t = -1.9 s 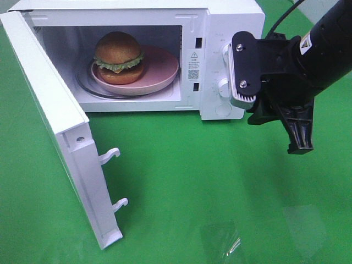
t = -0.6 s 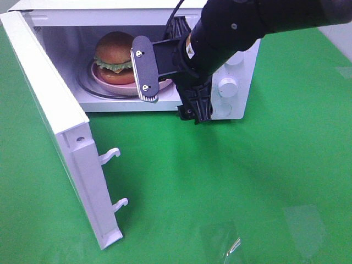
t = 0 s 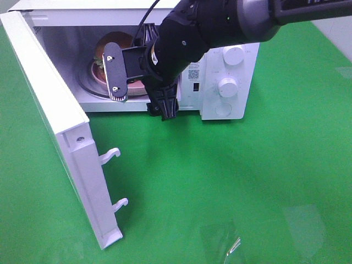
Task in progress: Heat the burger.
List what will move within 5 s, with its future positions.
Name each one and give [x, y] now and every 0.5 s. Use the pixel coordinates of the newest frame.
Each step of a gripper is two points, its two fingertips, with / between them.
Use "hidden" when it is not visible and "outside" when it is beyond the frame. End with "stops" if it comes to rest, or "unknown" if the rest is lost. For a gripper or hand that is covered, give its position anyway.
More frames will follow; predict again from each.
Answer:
burger: [119, 58] [119, 58] [119, 58] [119, 58] [119, 58] [120, 59] [117, 68] [112, 77] [114, 78] [132, 86] [159, 100]
pink plate: [135, 70] [135, 70] [135, 70] [135, 70] [136, 71] [136, 73] [134, 80] [131, 85] [136, 86] [155, 95] [182, 111]
right gripper: [150, 108]/[143, 59] [137, 113]/[136, 66] [138, 111]/[138, 67] [141, 106]/[141, 71] [143, 100]/[144, 77] [145, 95]/[145, 88] [148, 100]/[147, 92] [155, 103]/[152, 95] [166, 102]/[162, 95] [190, 112]/[186, 105] [221, 130]/[217, 122]

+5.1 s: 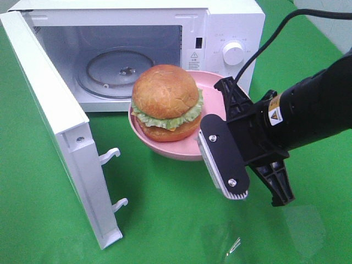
burger: [167, 103] [218, 111] [277, 117] hidden hidden hidden hidden hidden hidden hidden hidden
pink plate: [190, 116] [241, 127] [301, 137] hidden hidden hidden hidden [349, 190] stops
right gripper: [229, 135]/[225, 127] [286, 147]/[282, 138] [348, 157]/[345, 147] outside outside outside outside [324, 189]/[350, 179] [306, 179]/[338, 181] outside outside

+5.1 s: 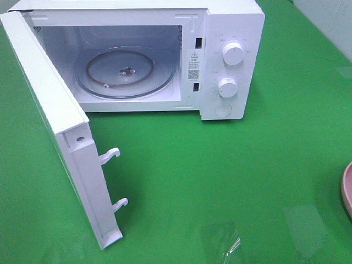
white microwave door: [61, 124] [61, 124] [61, 124] [61, 124] [61, 124] [61, 124] [61, 124] [61, 124] [61, 124] [73, 113] [105, 87]

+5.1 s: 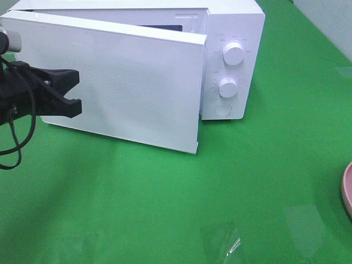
white microwave door: [112, 82] [113, 71] [113, 69] stops
left gripper: [77, 74]/[79, 79] [113, 66]/[115, 71] [144, 55]/[146, 59] [171, 54]/[174, 57] [169, 69]/[173, 72] [159, 88]/[164, 92] [153, 99]/[158, 103] outside outside outside outside

